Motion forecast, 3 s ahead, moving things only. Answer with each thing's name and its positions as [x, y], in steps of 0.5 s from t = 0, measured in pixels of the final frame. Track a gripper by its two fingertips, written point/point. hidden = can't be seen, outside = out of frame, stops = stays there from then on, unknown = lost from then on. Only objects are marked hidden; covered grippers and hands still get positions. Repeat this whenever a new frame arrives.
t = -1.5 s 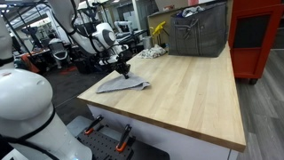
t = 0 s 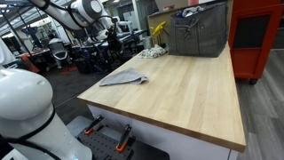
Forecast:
gripper: [122, 56]/[122, 56] [115, 41]/[115, 41] [112, 35]/[112, 36] [111, 35]/[105, 36] [102, 35]/[92, 37] [105, 30]/[96, 32] [106, 27]/[98, 30]

